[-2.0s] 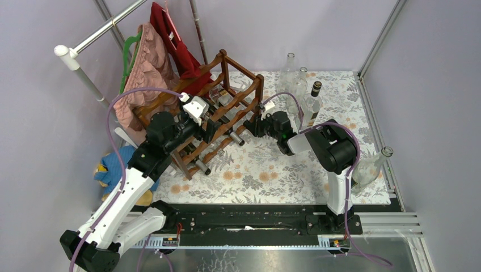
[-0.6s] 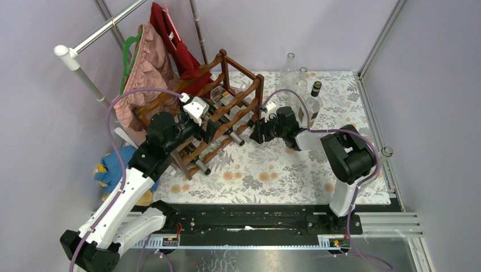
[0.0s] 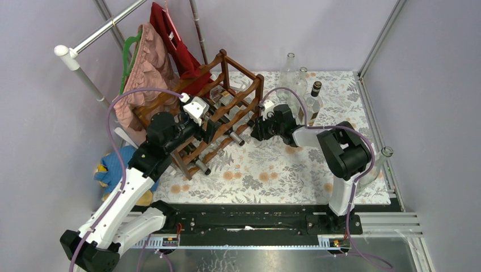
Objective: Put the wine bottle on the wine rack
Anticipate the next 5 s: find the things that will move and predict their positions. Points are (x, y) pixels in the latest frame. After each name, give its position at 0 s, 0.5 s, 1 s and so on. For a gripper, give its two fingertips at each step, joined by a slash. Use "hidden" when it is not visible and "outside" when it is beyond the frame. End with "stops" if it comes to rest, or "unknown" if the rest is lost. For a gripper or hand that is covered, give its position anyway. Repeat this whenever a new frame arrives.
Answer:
square clear bottle with gold label: (310, 109) (310, 109) (310, 109) (310, 109) (310, 109) (310, 109) (310, 109) (310, 109) (309, 109) (306, 114) (293, 135)
robot's left gripper: (205, 109)/(221, 123) (205, 109)/(222, 123) (205, 109)/(222, 123) (205, 109)/(222, 123) (208, 105)/(226, 121) (230, 92)/(244, 108) (227, 100)/(241, 116) (227, 100)/(241, 117) (227, 101)/(241, 118) (229, 102)/(242, 119) (246, 117)/(256, 137)
robot's right gripper: (251, 135)/(256, 131) (251, 133)/(256, 129) (247, 130)/(253, 126) (252, 136)/(260, 130) (264, 143)/(268, 129) (298, 108)/(317, 91) (313, 90)/(335, 82) (308, 90)/(322, 86) (308, 90)/(317, 87) (312, 90)/(318, 88) (303, 113)/(309, 112)

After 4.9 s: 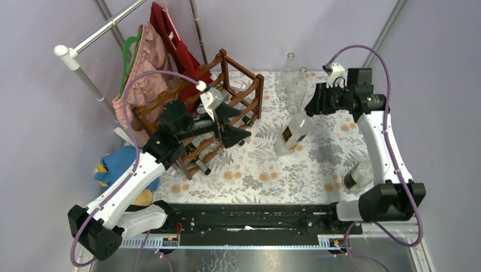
square clear bottle with gold label: (295, 132) (280, 150) (275, 152) (271, 150) (270, 149) (270, 151) (272, 148) stops
robot's left gripper: (242, 113)/(252, 132) (262, 137)/(270, 159) (260, 143)/(273, 161) (261, 146)/(275, 163) (265, 151)/(273, 165) (260, 163)/(262, 178) (259, 160)/(260, 176) stops
robot's right gripper: (305, 108)/(311, 107) (293, 127)/(297, 127) (289, 130)/(292, 130) (287, 130)/(290, 130) (287, 133)/(290, 133) (287, 149)/(291, 145) (286, 166)/(289, 161) (282, 170)/(285, 166) (281, 172)/(285, 168) (280, 173)/(284, 169) (282, 174)/(284, 172)

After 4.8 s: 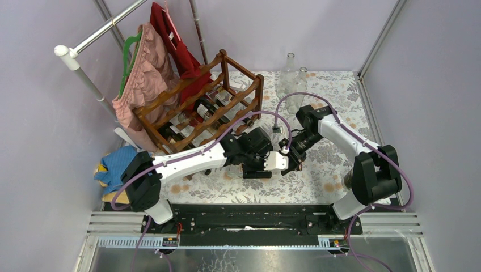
square clear bottle with gold label: (275, 147) (275, 147) (275, 148) (275, 148) (274, 148) (274, 147) (270, 140) (267, 131) (273, 121) (268, 114) (261, 108)
robot's left gripper: (258, 160)/(257, 176) (257, 160)/(257, 176) (257, 160)/(256, 177) (257, 160)/(255, 176) (257, 156)/(256, 176) (260, 147)/(261, 171) (258, 110)/(269, 137) (246, 72)/(264, 93) (241, 83)/(258, 104) (238, 87)/(255, 108) (235, 89)/(252, 110)
robot's right gripper: (282, 174)/(284, 172) (282, 175)/(284, 172) (280, 178)/(283, 175) (281, 178)/(283, 176) (281, 178)/(283, 176) (286, 175)/(288, 173) (286, 162)/(288, 160) (284, 147)/(287, 146) (284, 136)/(287, 136) (281, 129)/(284, 130) (271, 126)/(274, 126)

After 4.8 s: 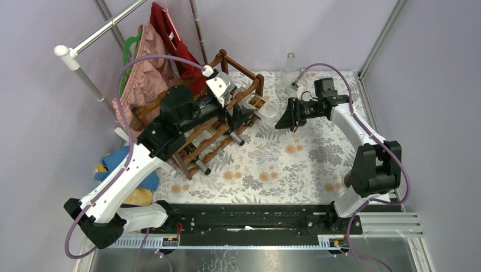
square clear bottle with gold label: (265, 110) (255, 103) (247, 98) (243, 95) (240, 92) (237, 90) (235, 89) (234, 88) (233, 87) stops
robot's left gripper: (237, 87)/(254, 109) (232, 88)/(249, 108) (227, 85)/(246, 104) (225, 84)/(244, 102) stops
robot's right gripper: (275, 127)/(278, 127) (265, 121)/(267, 121) (261, 117)/(263, 116) (257, 114)/(260, 114) (253, 112)/(256, 112) (250, 113)/(253, 113) (248, 111)/(251, 111) (247, 111)/(250, 110) stops

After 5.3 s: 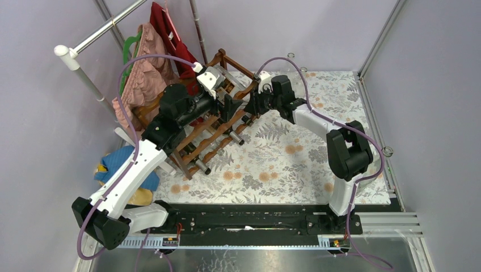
robot's right gripper: (245, 109)/(249, 107) (245, 111)/(250, 108) (245, 111)/(250, 107) (244, 110)/(249, 107) (240, 104)/(245, 101) (242, 102)/(246, 100) (240, 103)/(245, 99) (239, 103)/(244, 99) (236, 104)/(246, 94) (235, 108)/(245, 96) (255, 114)/(257, 112)

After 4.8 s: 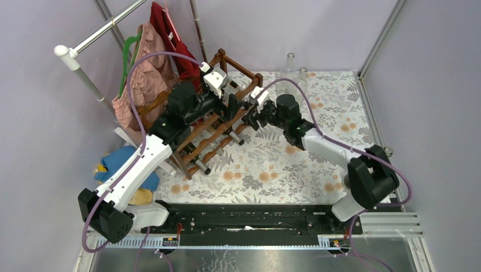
clear unlabelled glass bottle: (297, 93) (297, 93) (297, 93) (297, 93) (297, 93) (297, 93) (297, 93) (297, 93) (297, 93) (295, 100) (290, 128)
robot's left gripper: (225, 85)/(243, 100) (225, 84)/(243, 100) (224, 84)/(242, 100) (223, 84)/(242, 100) (223, 85)/(241, 101) (224, 85)/(241, 103) (230, 88)/(246, 106) (228, 93)/(243, 110) (229, 104)/(243, 119) (237, 116)/(249, 131) (257, 156)/(265, 180)
robot's right gripper: (244, 117)/(253, 105) (260, 117)/(260, 116) (256, 115)/(257, 114) (253, 114)/(255, 113) (260, 119)/(264, 113) (290, 110)/(305, 91) (296, 92)/(316, 82) (293, 71)/(312, 65) (293, 77)/(306, 73) (298, 81)/(304, 78) (295, 117)/(301, 115)

